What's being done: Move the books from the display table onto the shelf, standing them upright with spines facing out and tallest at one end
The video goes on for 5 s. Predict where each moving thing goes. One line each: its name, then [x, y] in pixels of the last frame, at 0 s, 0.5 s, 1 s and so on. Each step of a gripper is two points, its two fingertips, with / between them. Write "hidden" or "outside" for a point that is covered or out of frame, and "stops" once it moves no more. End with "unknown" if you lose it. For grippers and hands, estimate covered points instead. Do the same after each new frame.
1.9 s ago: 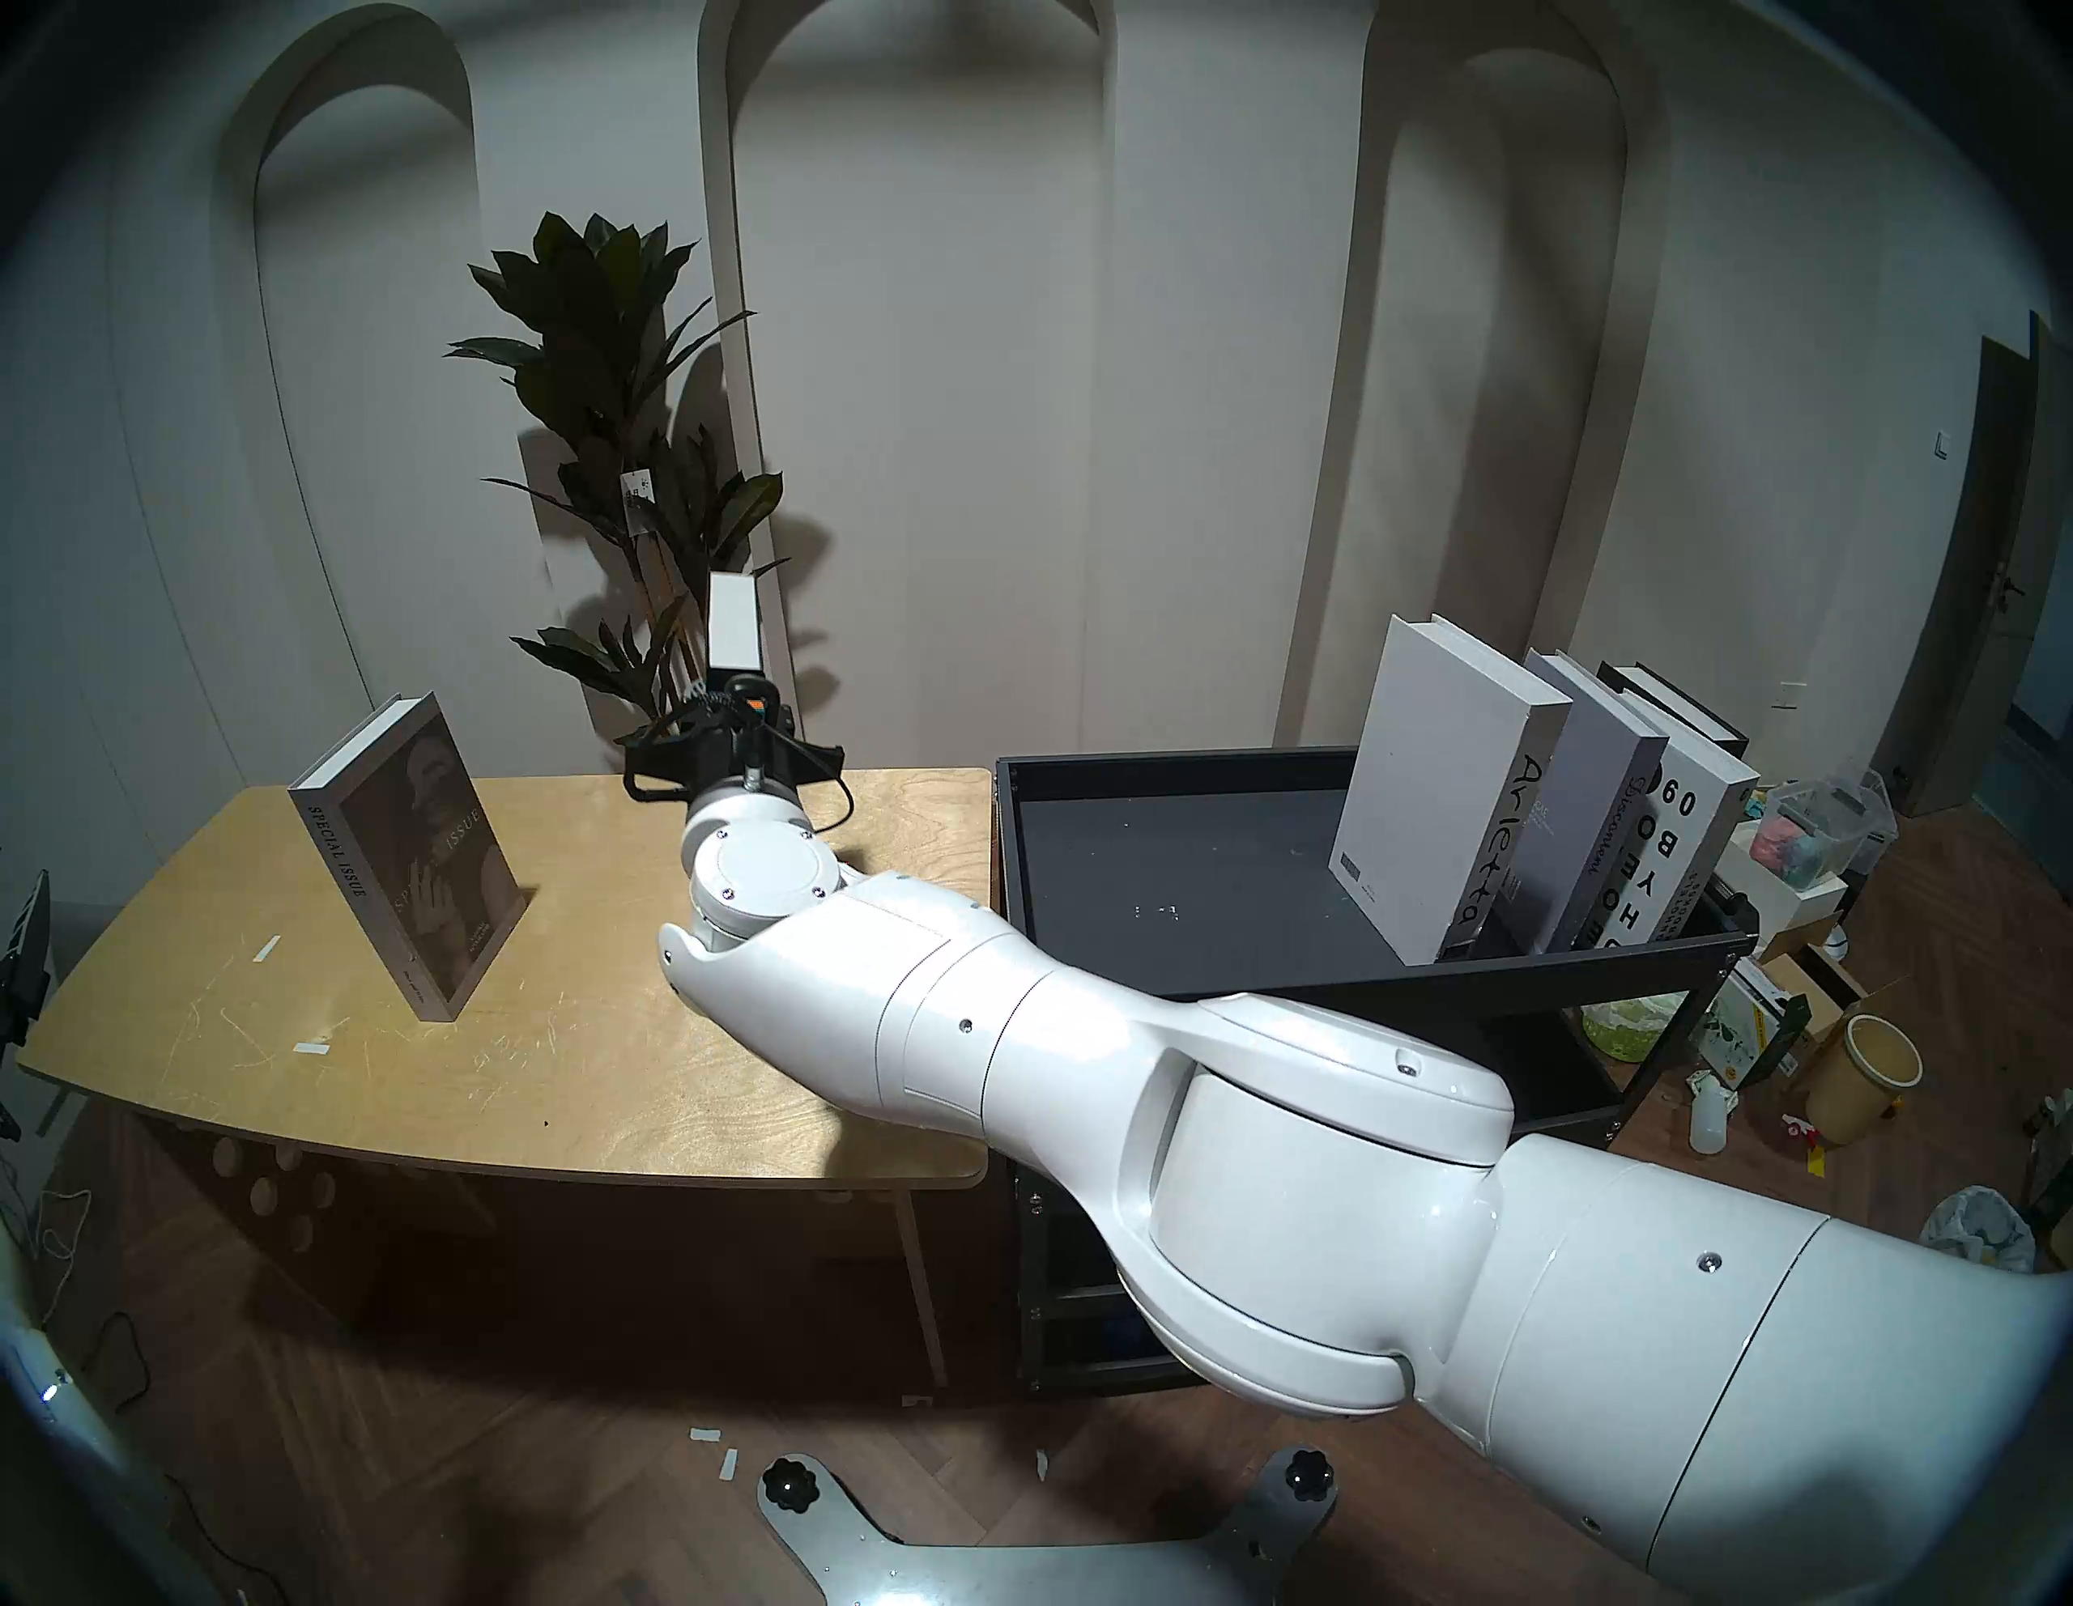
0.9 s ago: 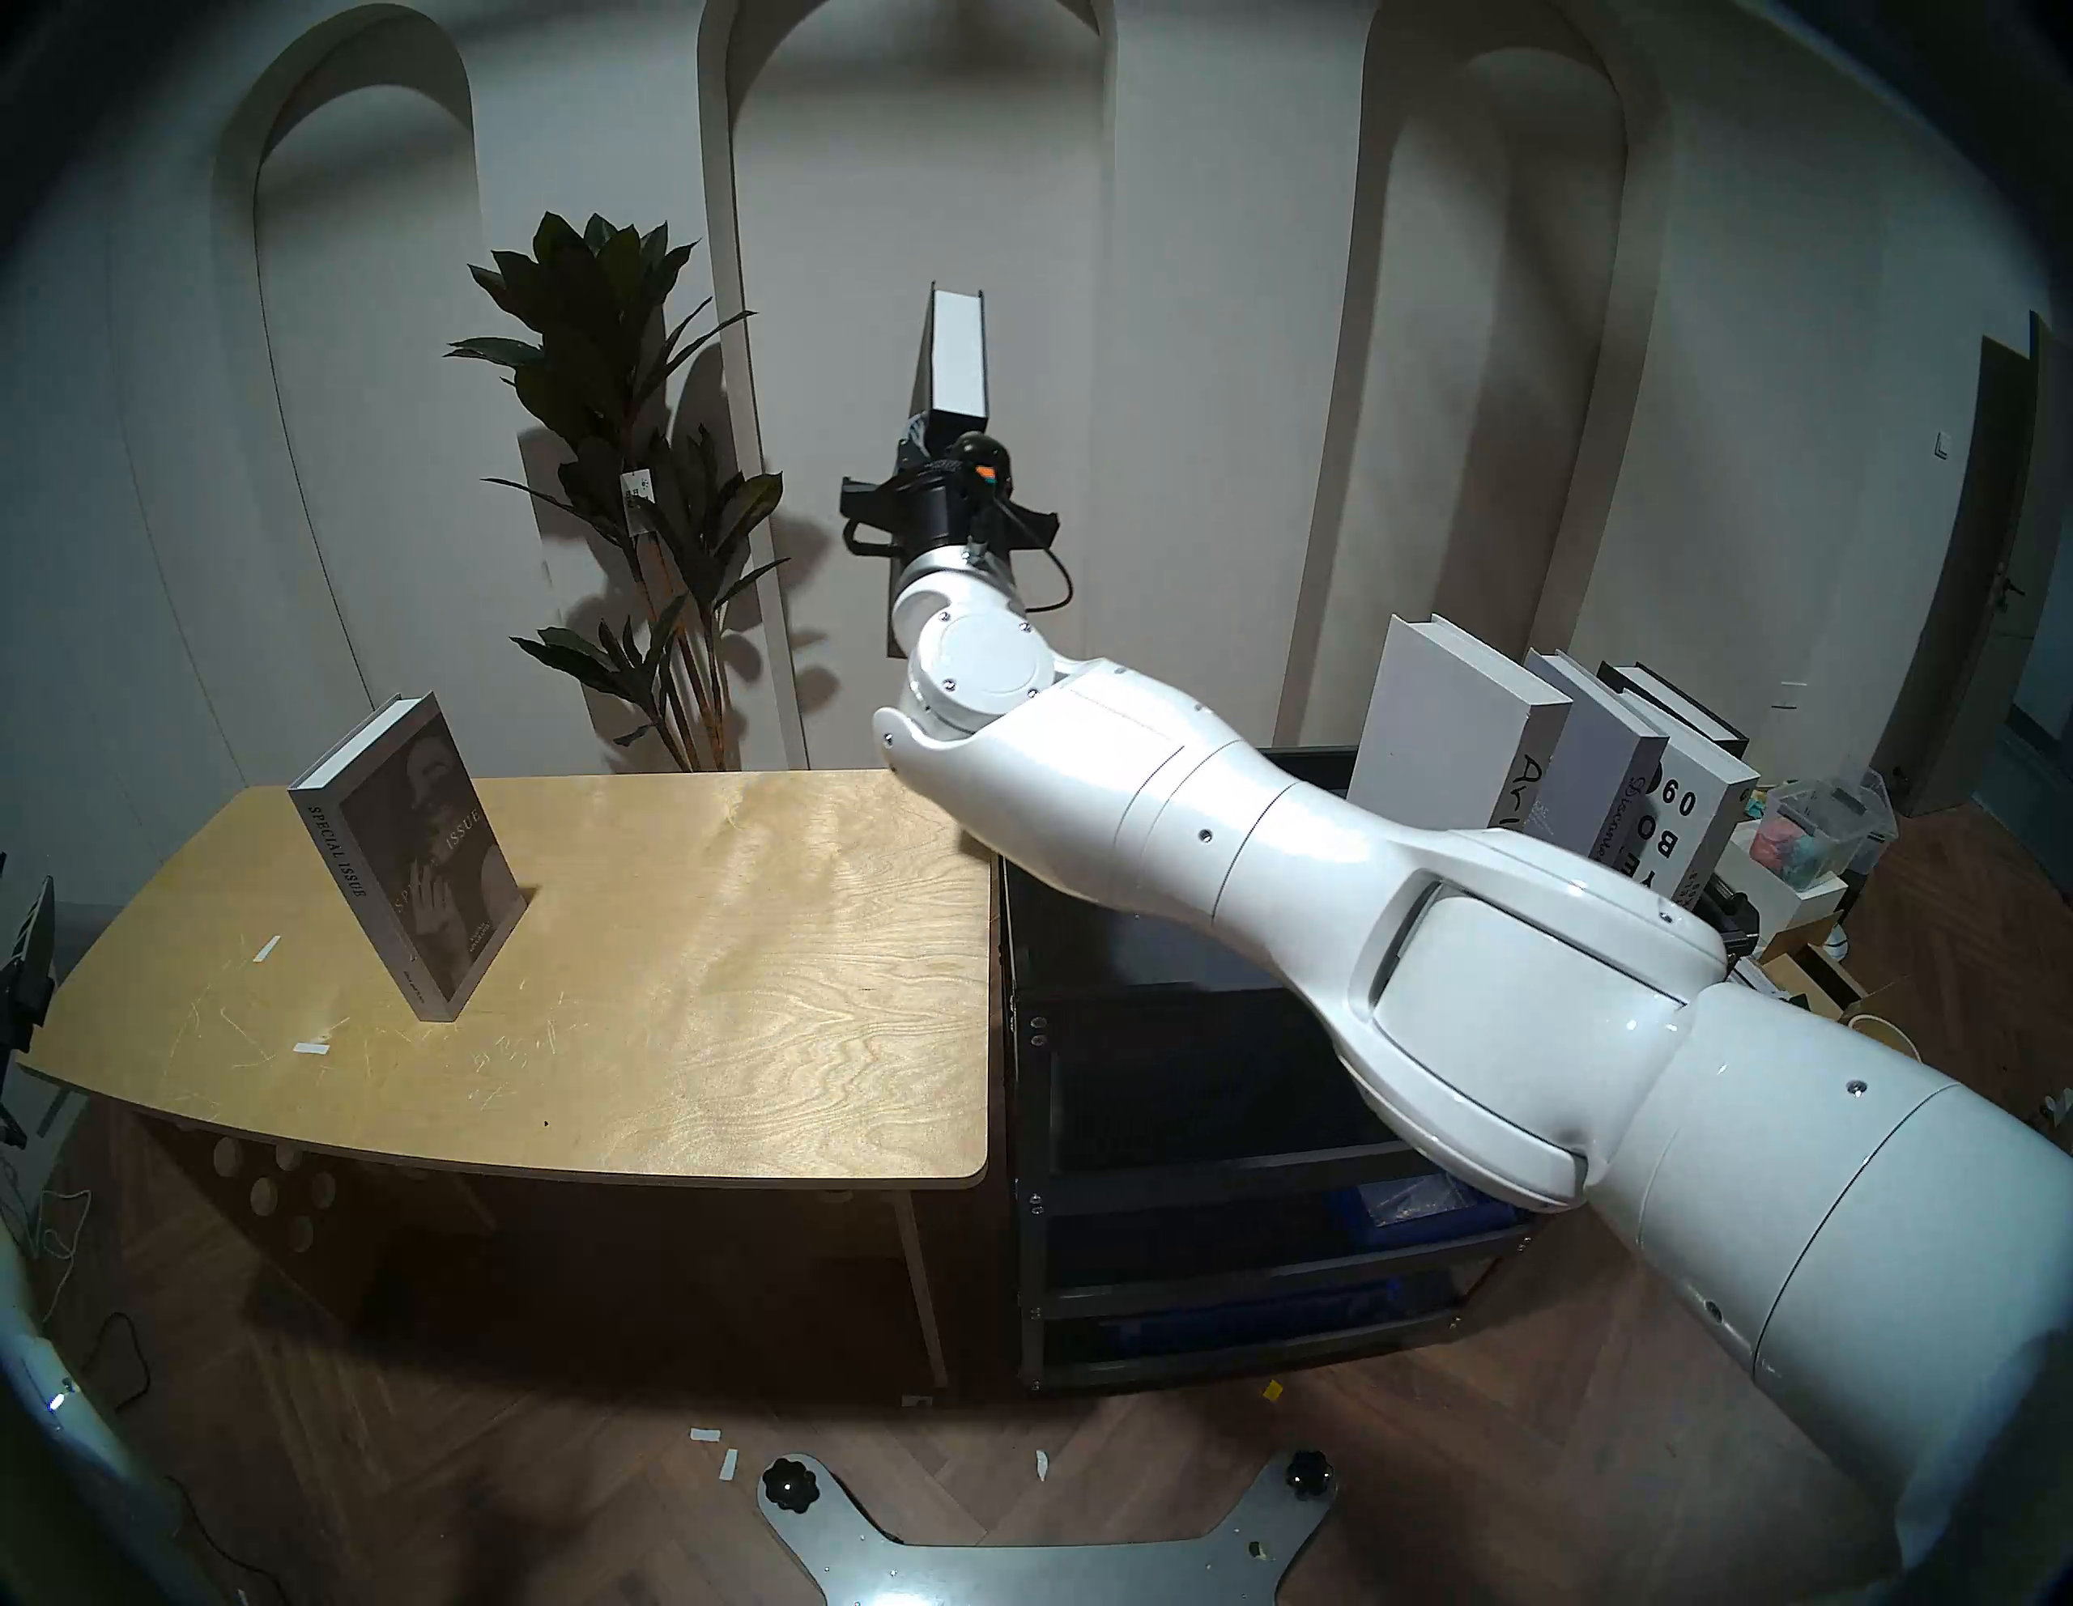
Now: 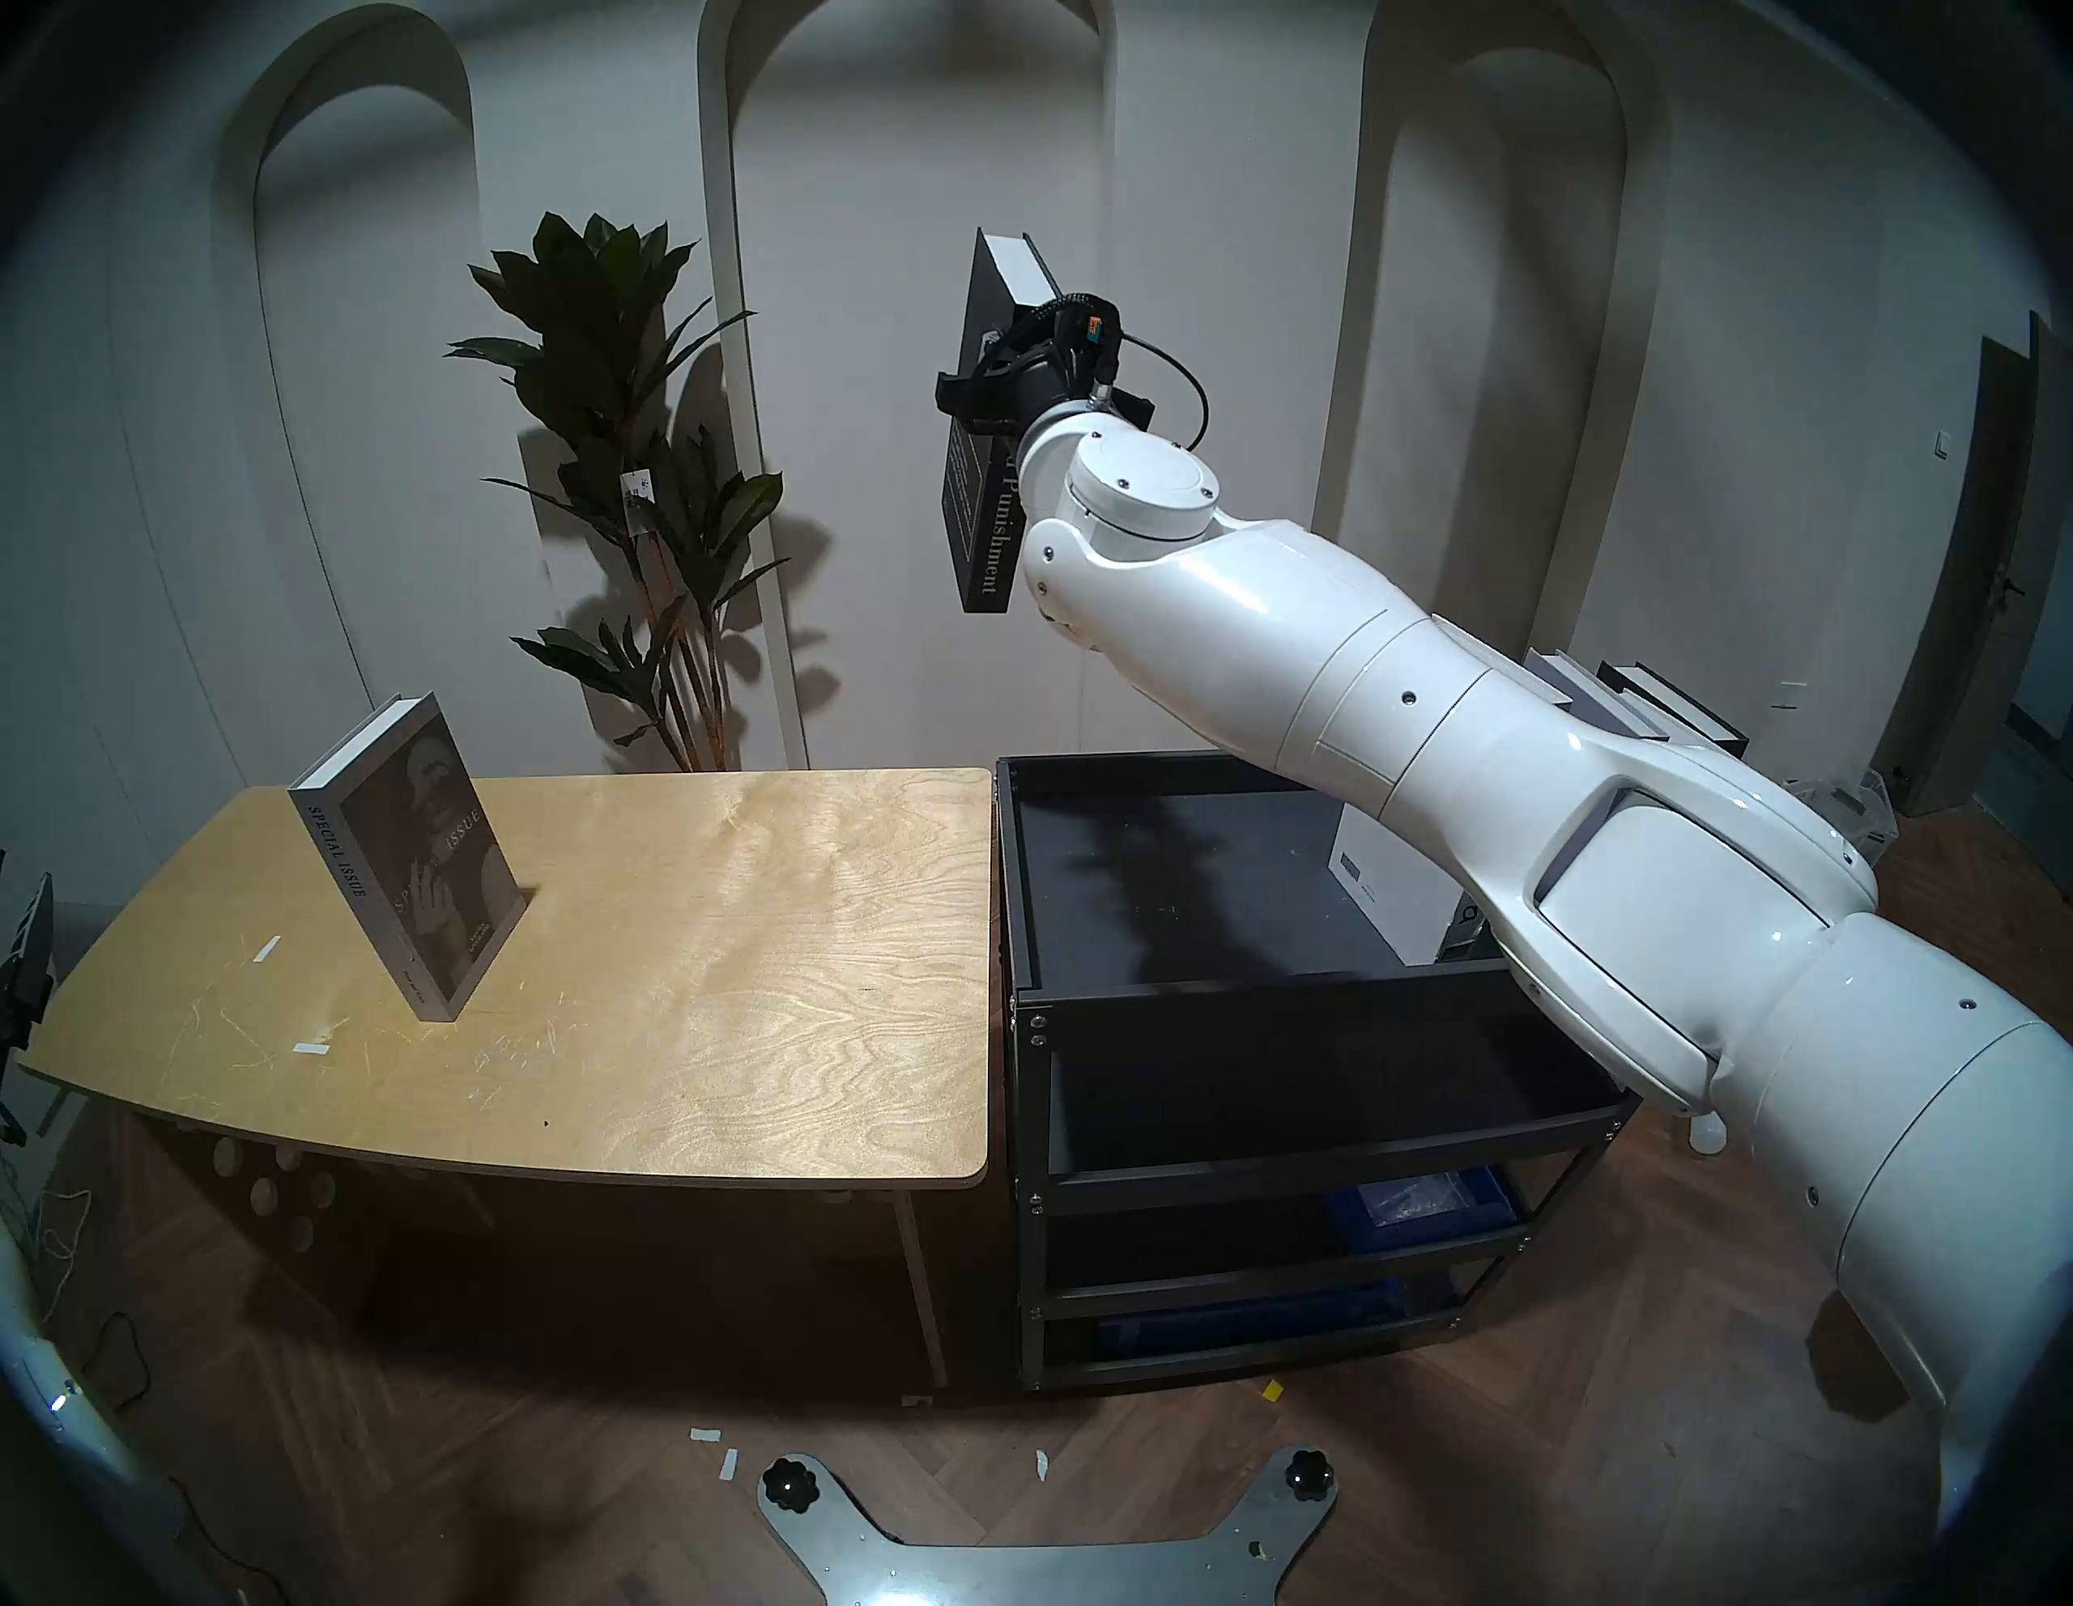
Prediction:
black hardcover book: [1004, 418] [1024, 476] [1085, 508] [1143, 579] [1205, 639] [1281, 670] [1335, 731] [1361, 762] [1346, 750] stops
robot's right gripper: [1017, 341]/[978, 335] [1033, 381]/[996, 380] [1099, 405]/[1062, 408] [1157, 488]/[1121, 493] [1221, 545]/[1185, 550] [1314, 562]/[1276, 566] [1389, 645]/[1351, 647] [1414, 608]/[1378, 608] [1410, 568]/[1374, 569] [1364, 635]/[1330, 638] [1343, 664]/[1310, 668]

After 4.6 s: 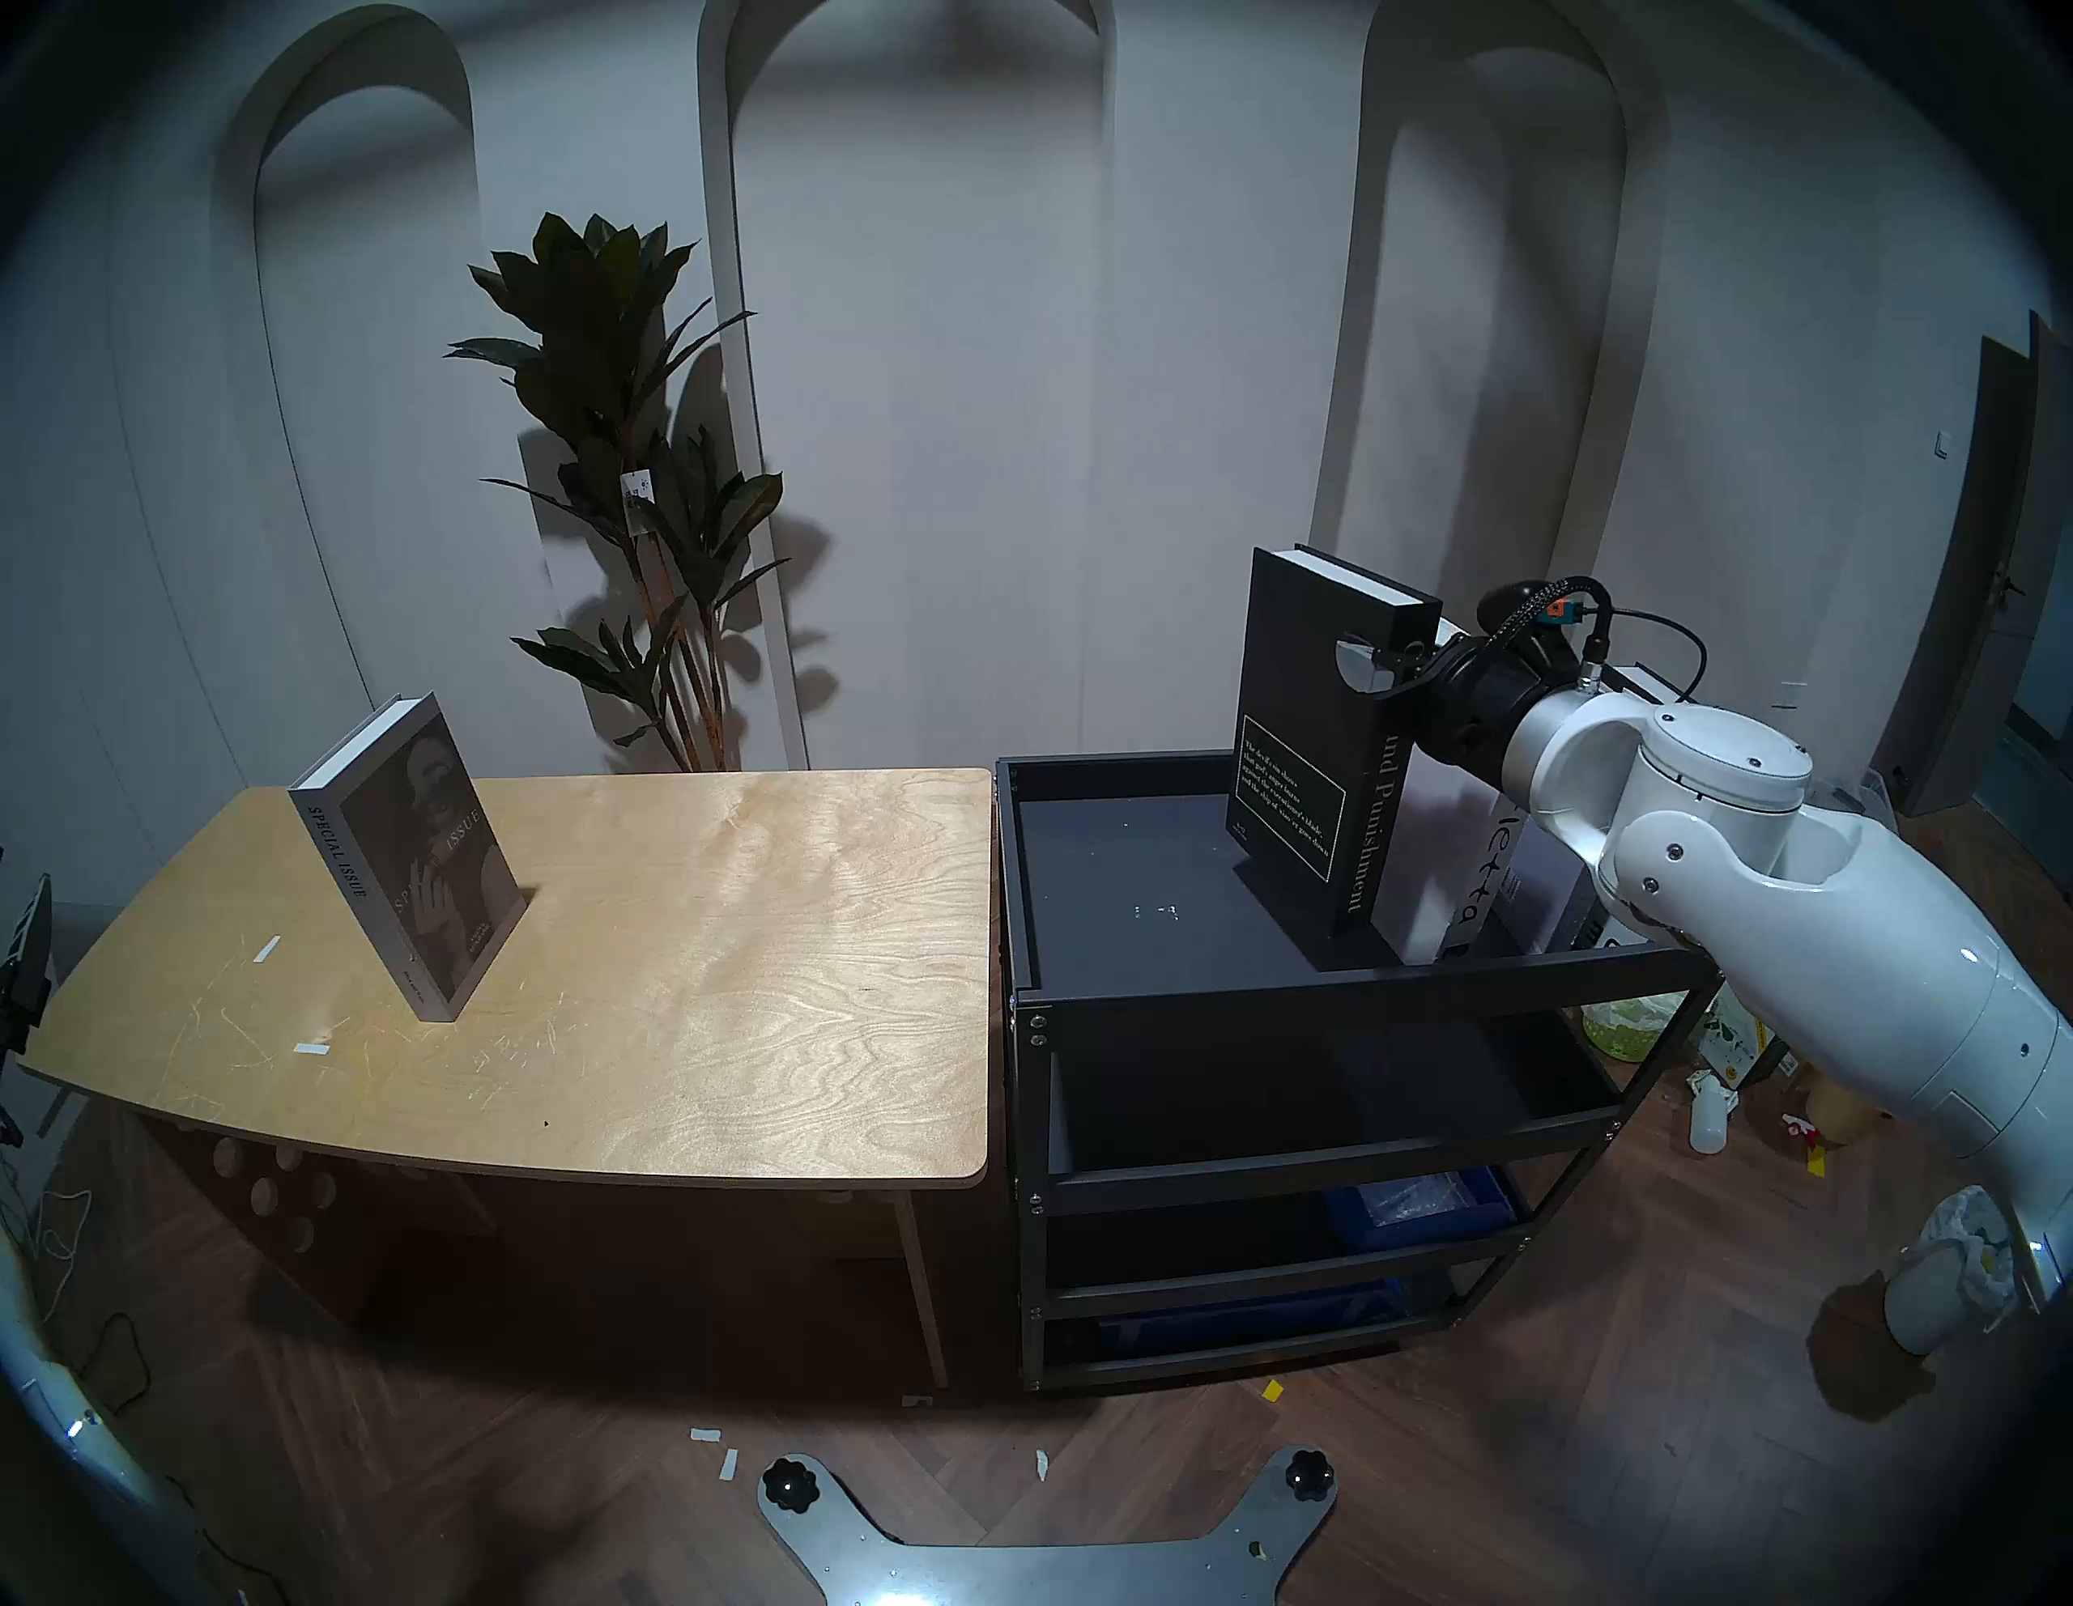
black hardcover book: [1328, 735] [1333, 756] [1339, 776] [1344, 797] stops
robot's right gripper: [1358, 645]/[1325, 649] [1340, 671]/[1307, 676] [1363, 726]/[1331, 730] [1407, 728]/[1323, 739] [1425, 685]/[1337, 693] [1497, 504]/[1401, 498] [1533, 500]/[1436, 479] [1452, 572]/[1355, 552] [1391, 817]/[1296, 809] [1459, 958]/[1366, 954] [1511, 981]/[1418, 990]

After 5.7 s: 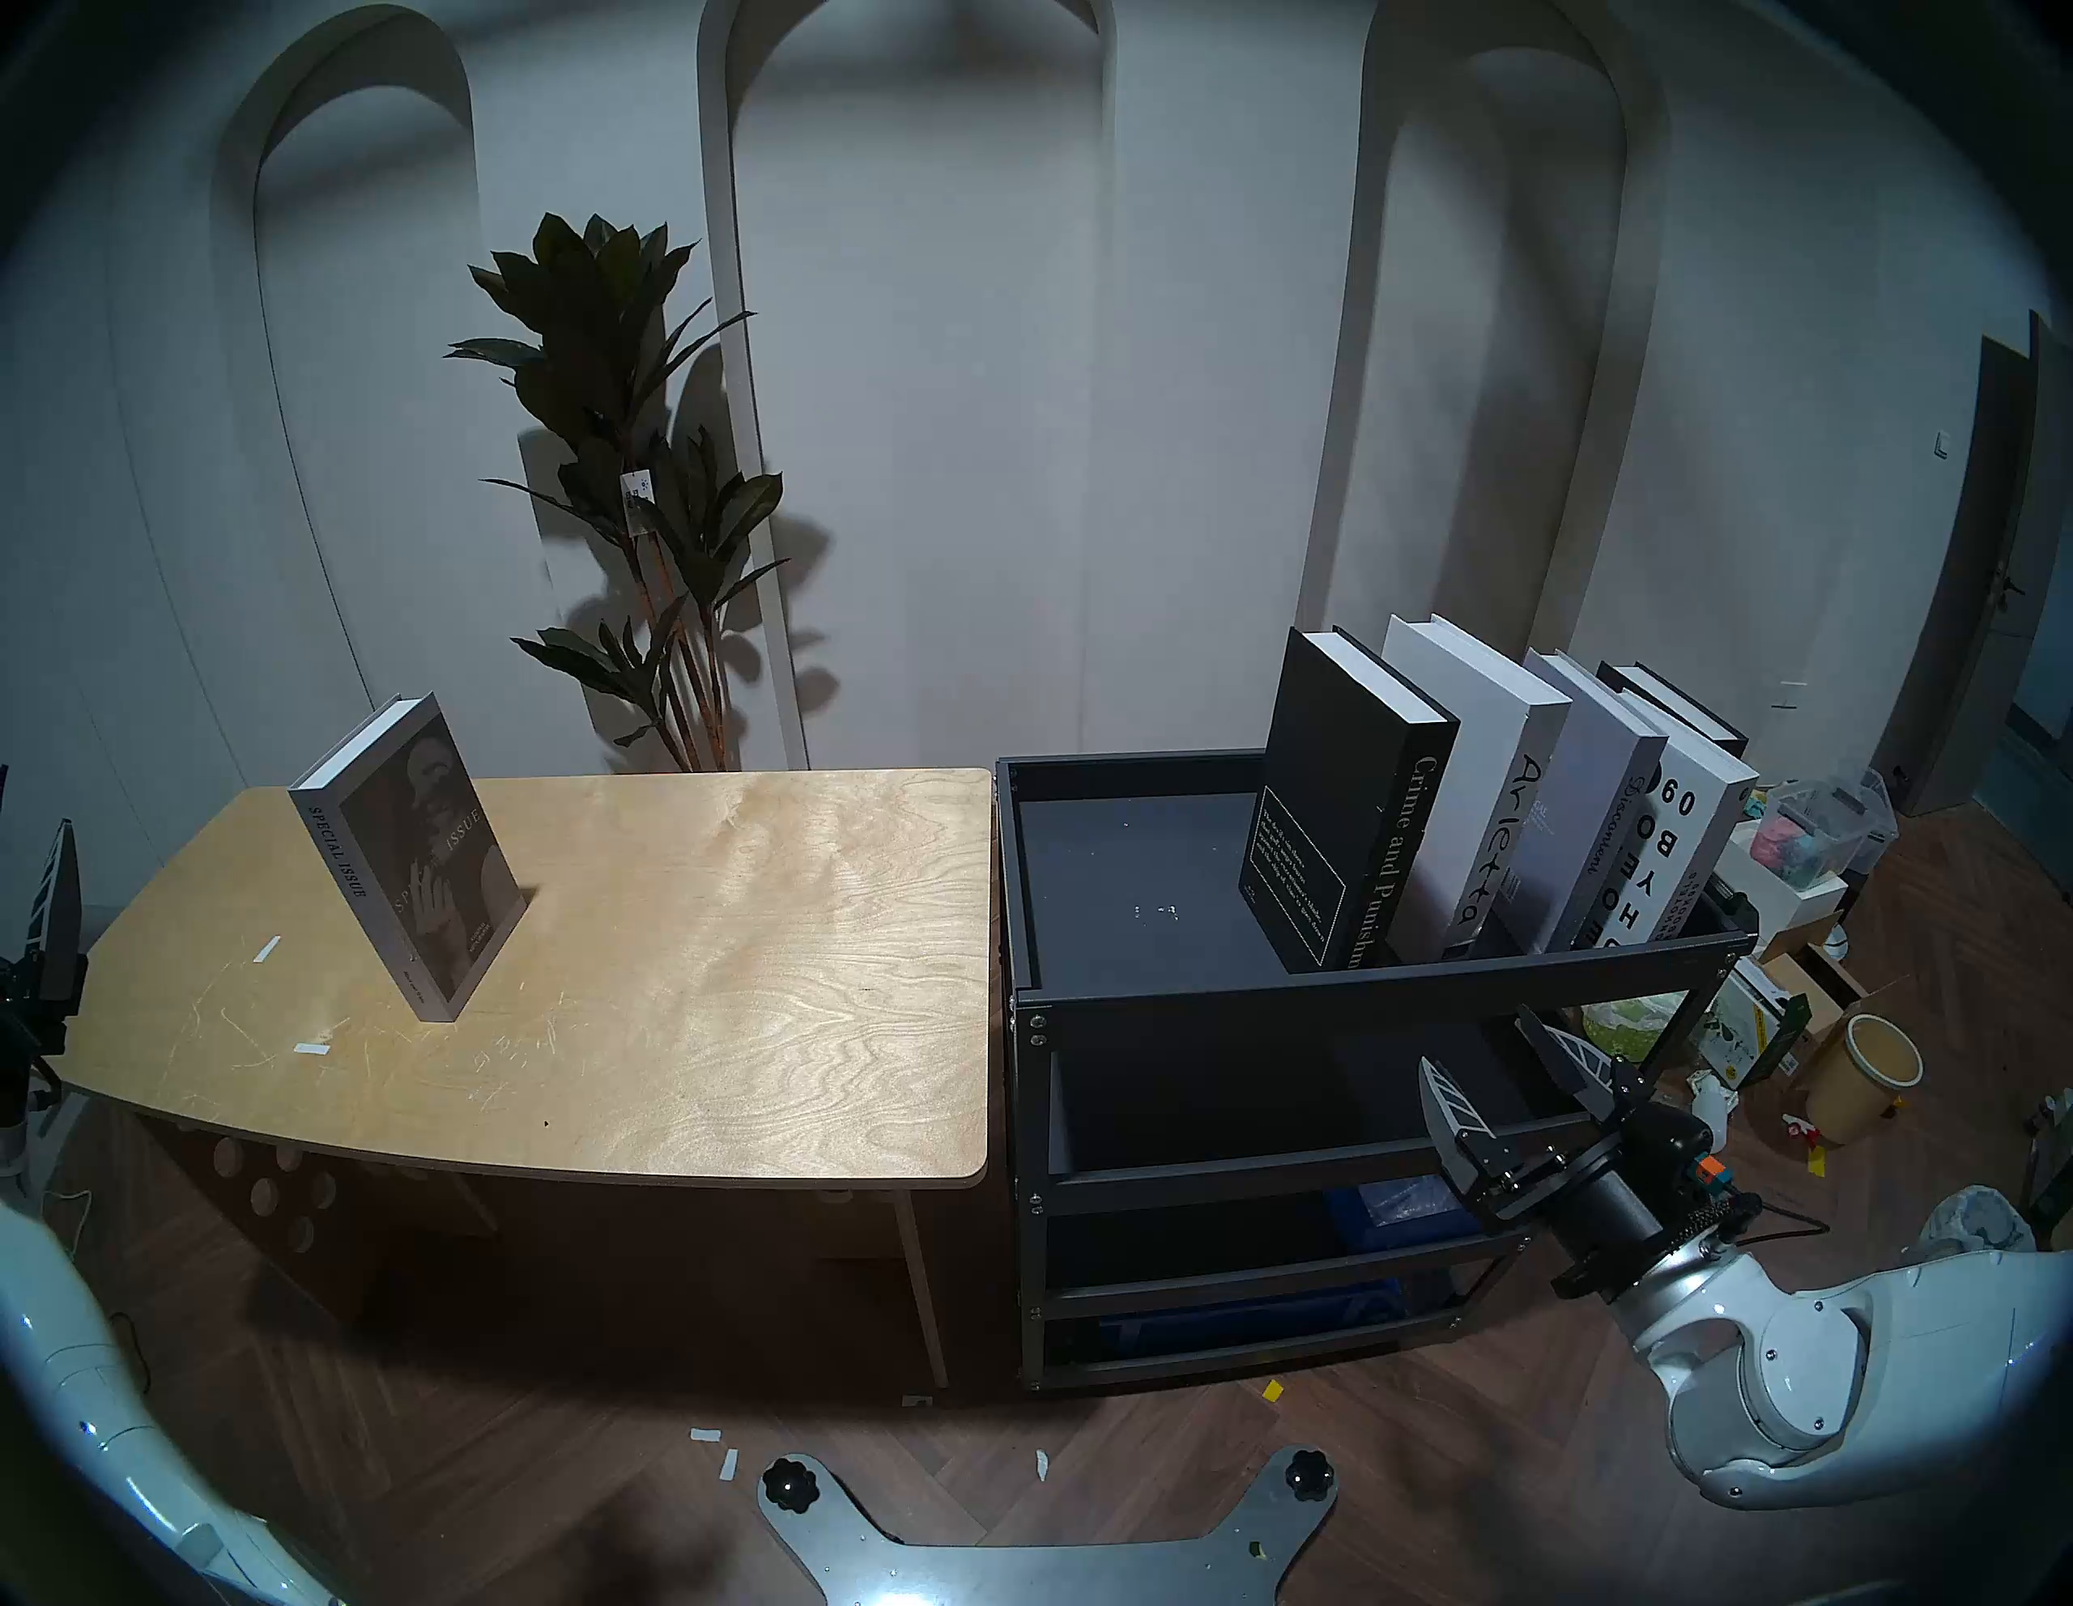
robot's left gripper: outside [111, 825]/[156, 883] [138, 831]/[204, 887] [193, 800]/[269, 843] [193, 797]/[271, 816] [210, 786]/[288, 796] [243, 802]/[321, 807] [274, 808]/[352, 811] [223, 784]/[298, 782] [228, 780]/[301, 778] [240, 758]/[313, 754]
robot's right gripper: [1503, 1021]/[1415, 1060] [1523, 1025]/[1434, 1074] [1538, 1023]/[1446, 1074] stops

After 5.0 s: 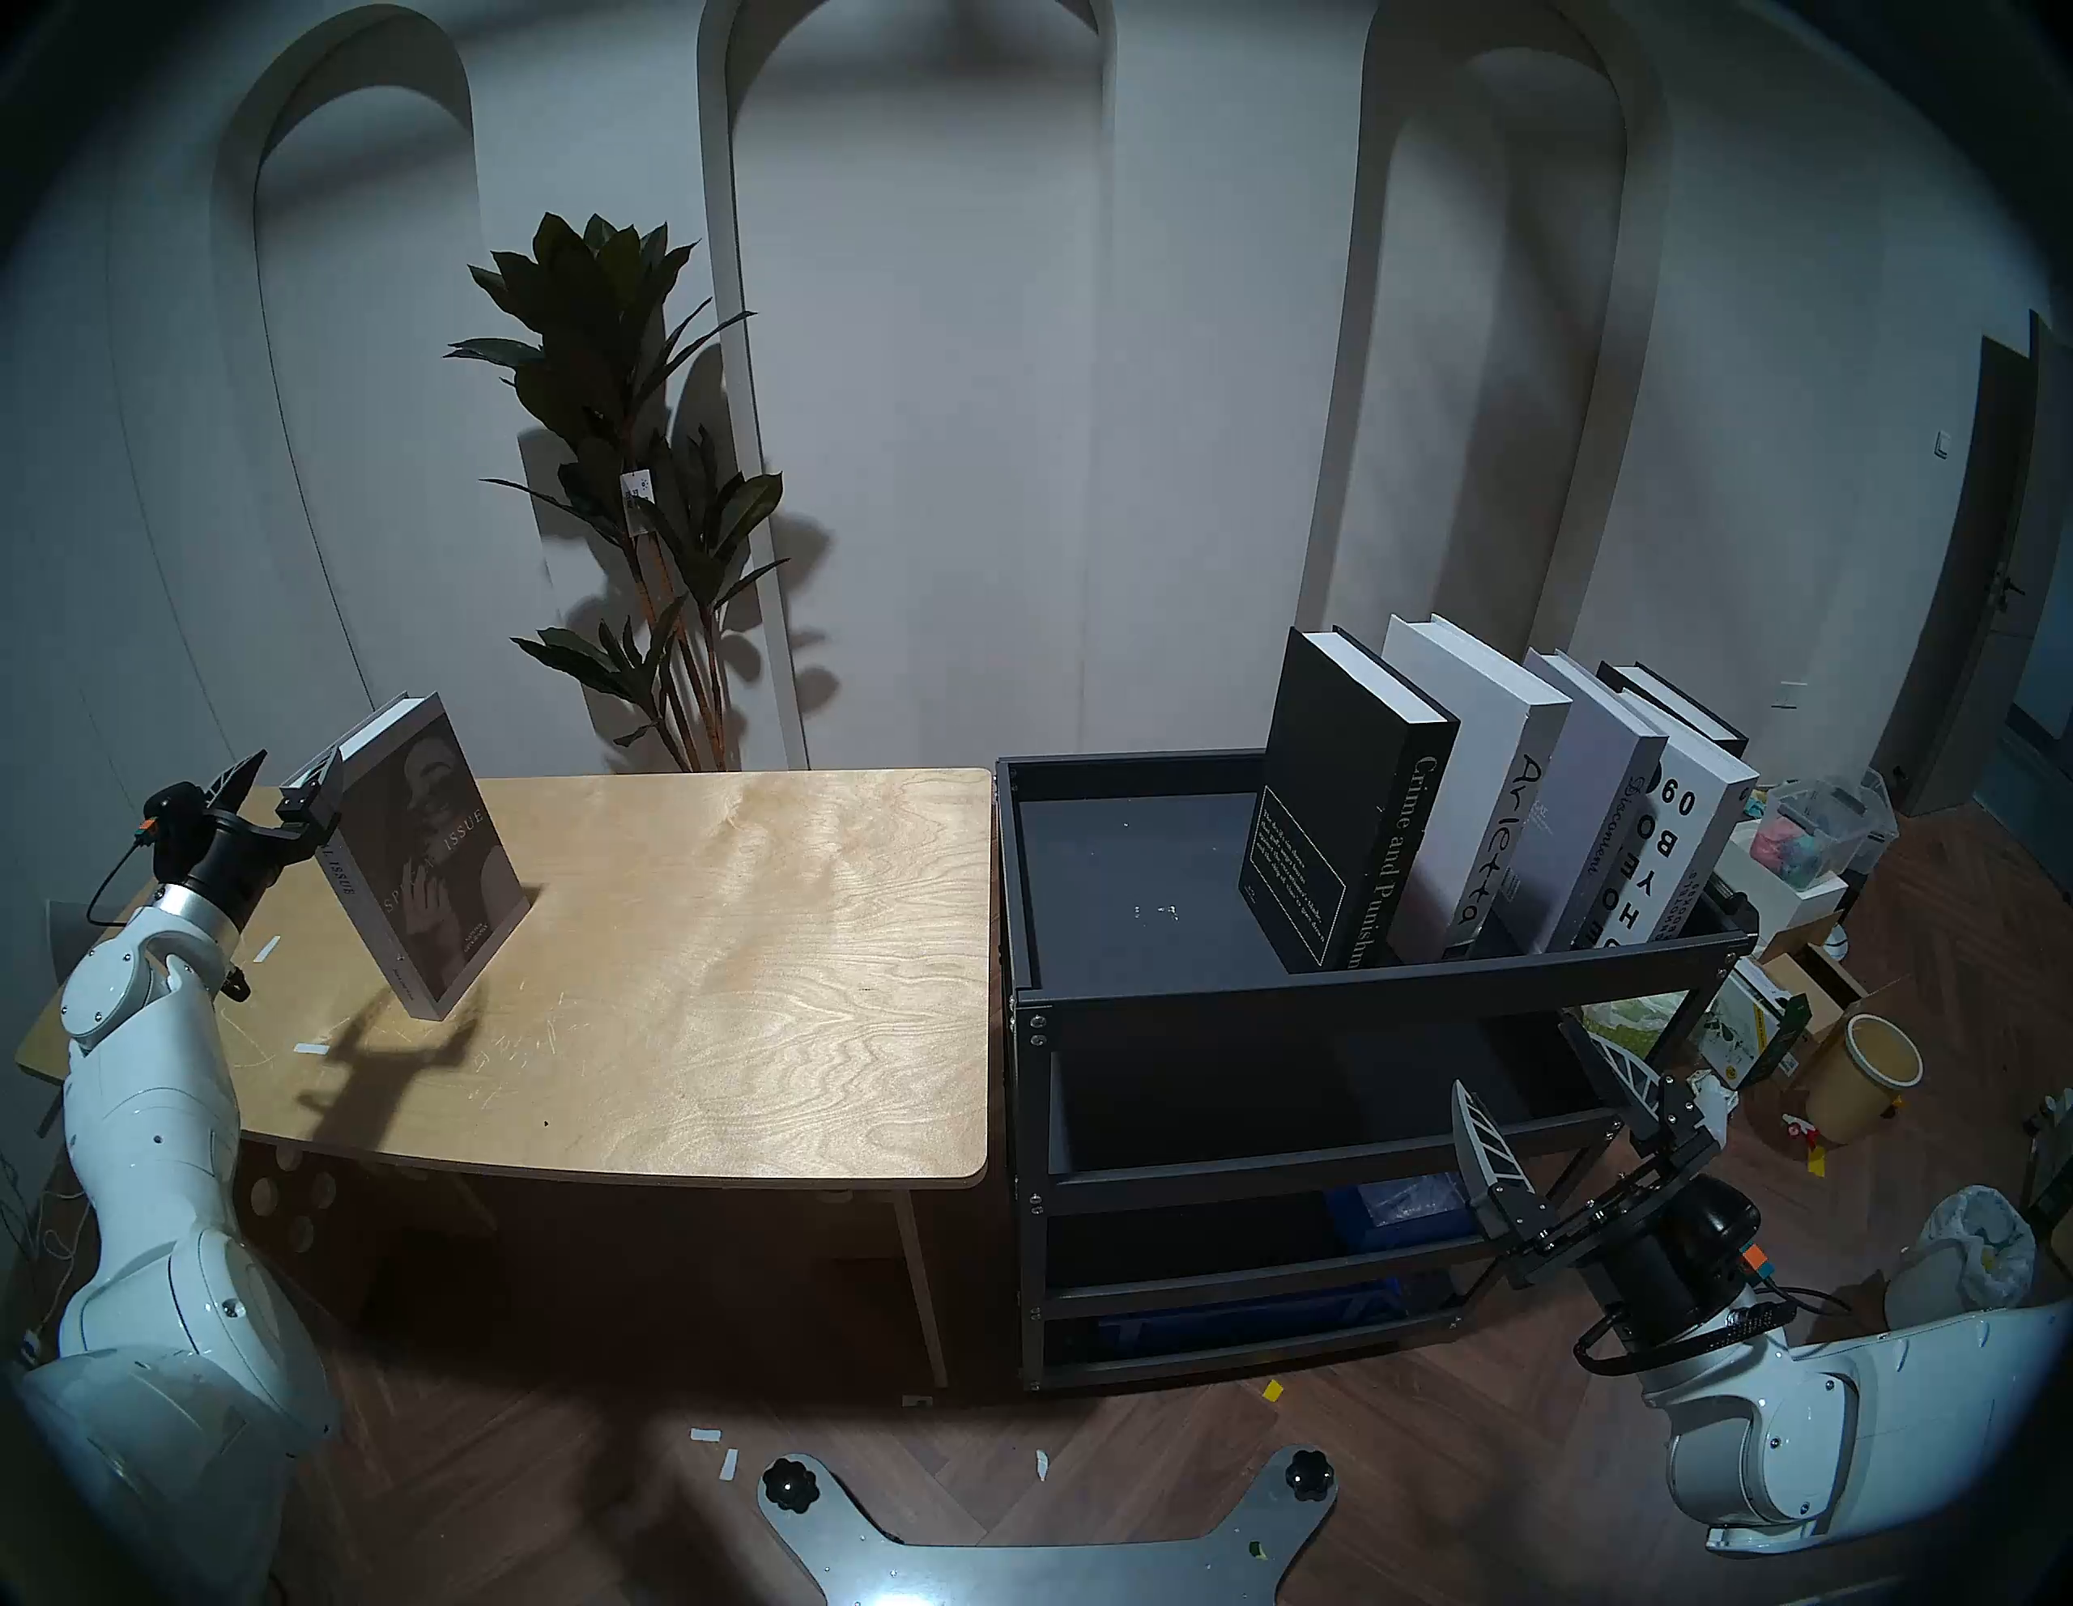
grey book with portrait cover: [408, 855] [408, 855] [422, 852] [452, 806] [489, 713] [542, 662] [576, 641] [611, 621] [670, 592] [726, 591] [700, 650]
robot's left gripper: [240, 758]/[313, 754] [263, 776]/[335, 773] [328, 785]/[354, 781] [343, 746]/[368, 743] [405, 624]/[432, 629] [450, 587]/[480, 593] [450, 593]/[481, 595] [495, 548]/[527, 547] [609, 479]/[642, 478] [622, 491]/[657, 487] [638, 540]/[676, 533]

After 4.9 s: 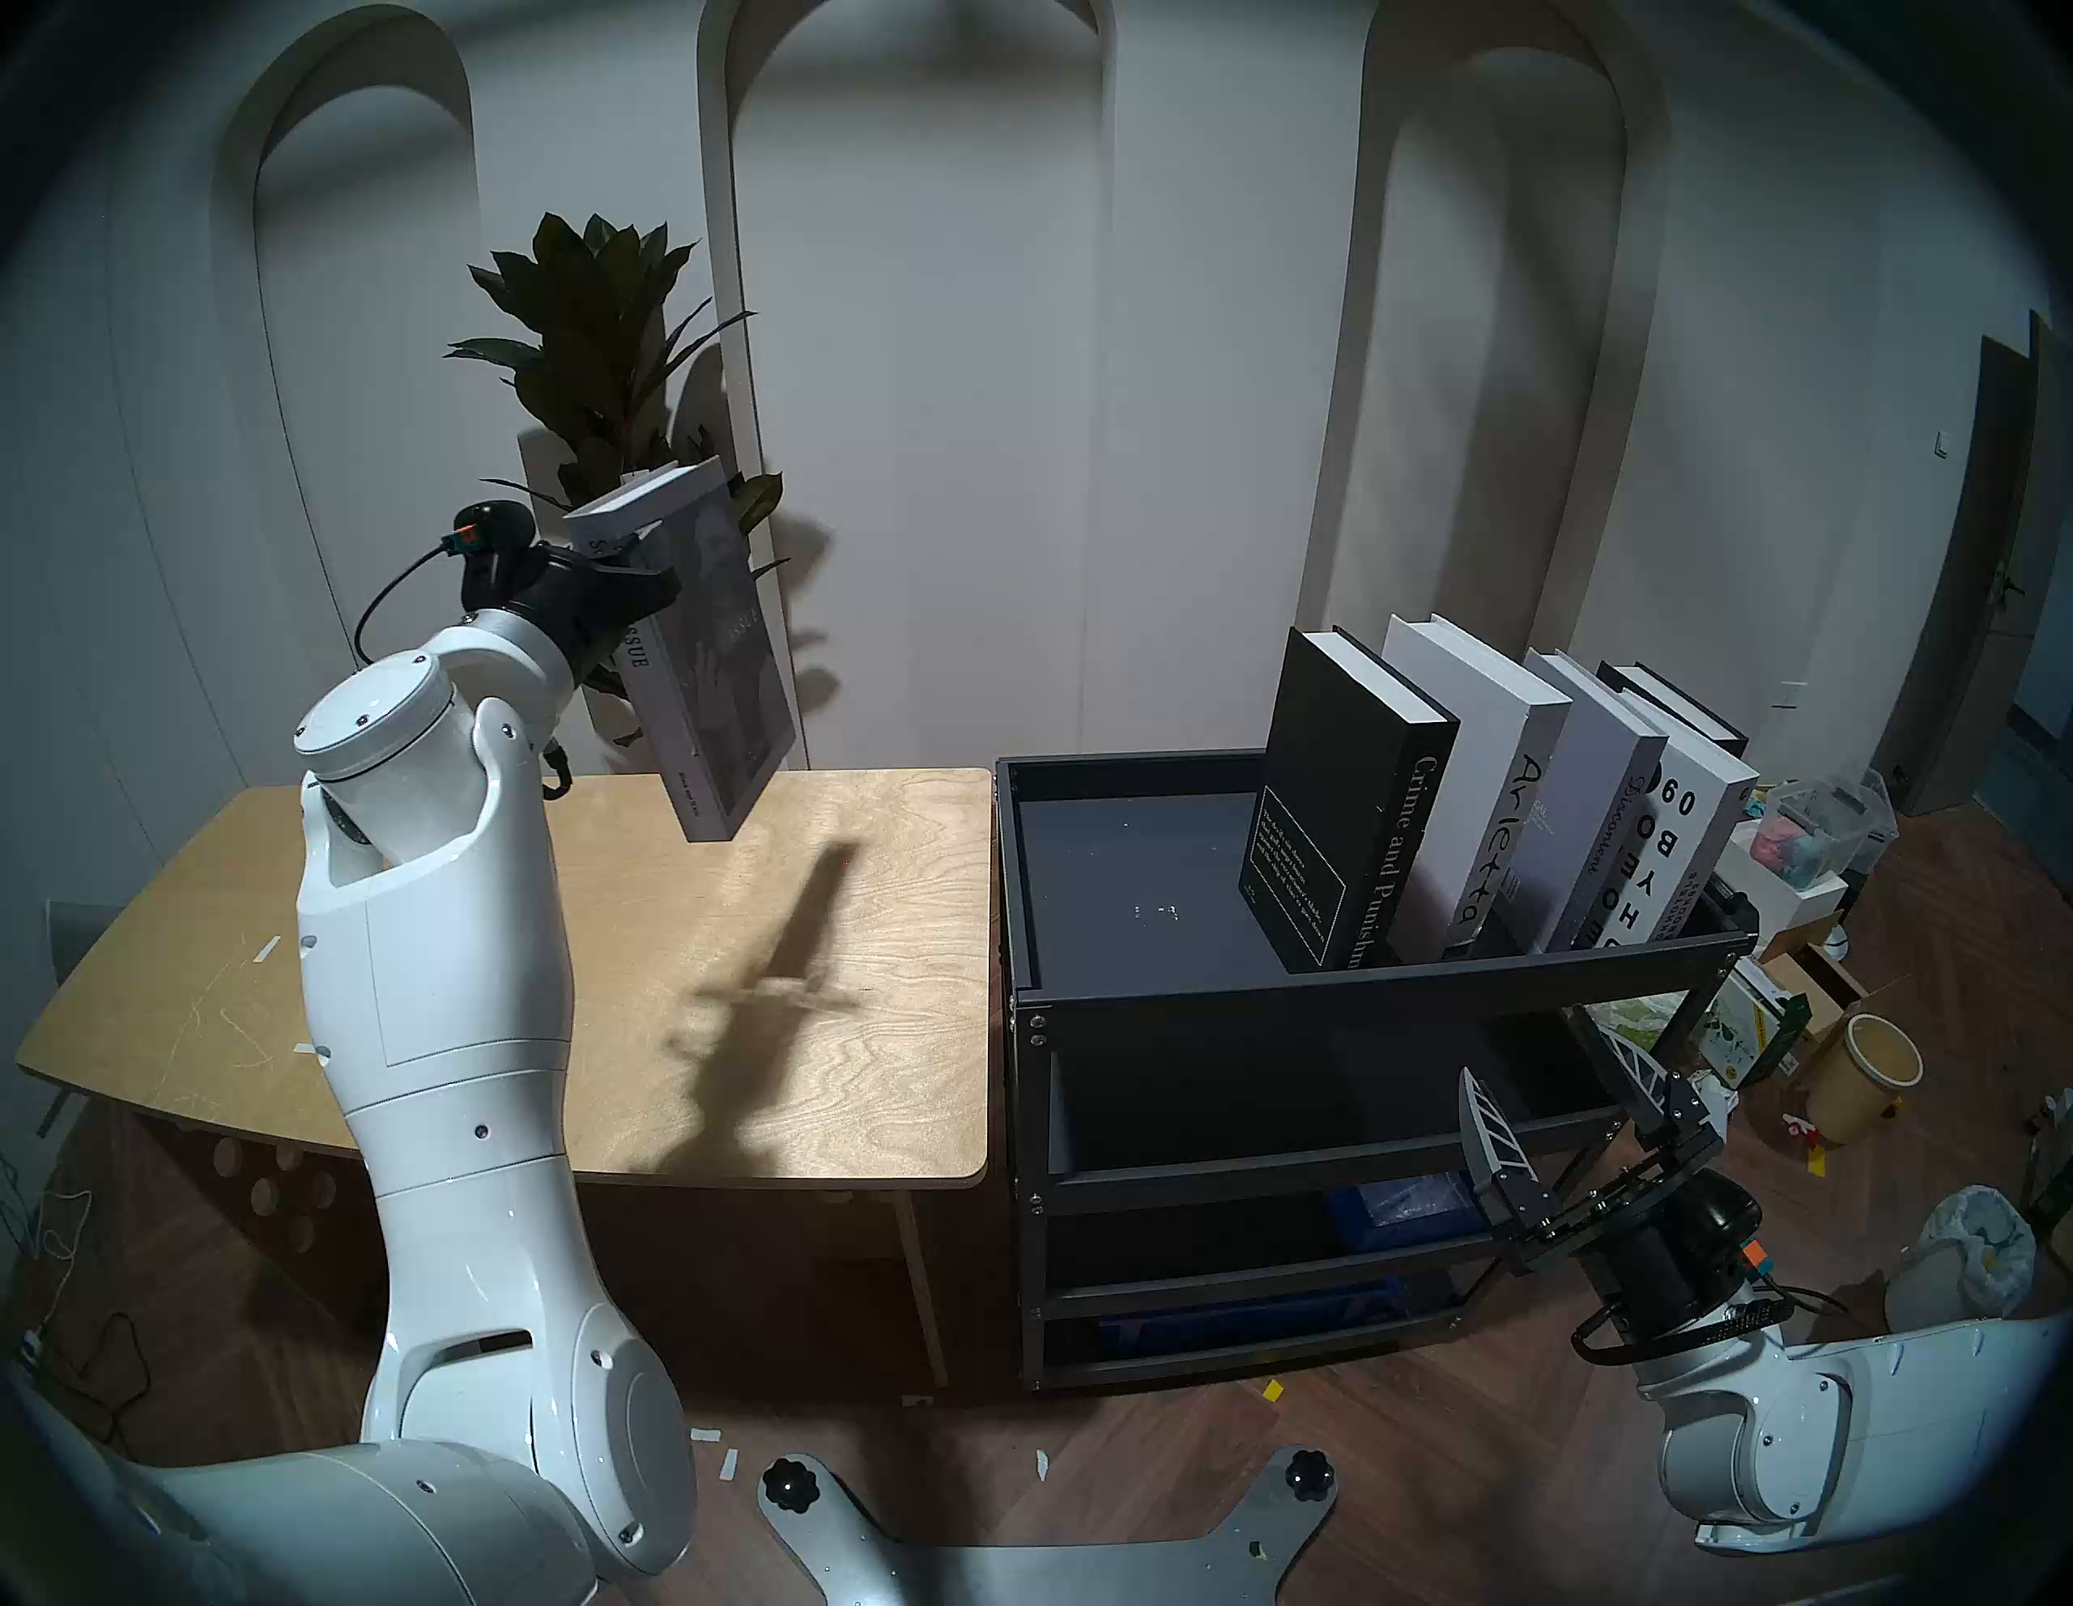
grey book with portrait cover: [687, 648] [751, 658] [816, 668] [830, 672] [929, 743] [1011, 727] [1048, 709] [1075, 697] [1102, 686] [1090, 731] [1059, 725]
robot's left gripper: [611, 535]/[649, 528] [758, 552]/[798, 545] [764, 530]/[808, 520] [747, 479]/[799, 469] [883, 592]/[931, 583] [937, 565]/[982, 547] [989, 595]/[1030, 572] [1010, 578]/[1051, 560] [1060, 557]/[1108, 548] [1054, 615]/[1097, 613] [1029, 605]/[1071, 602]

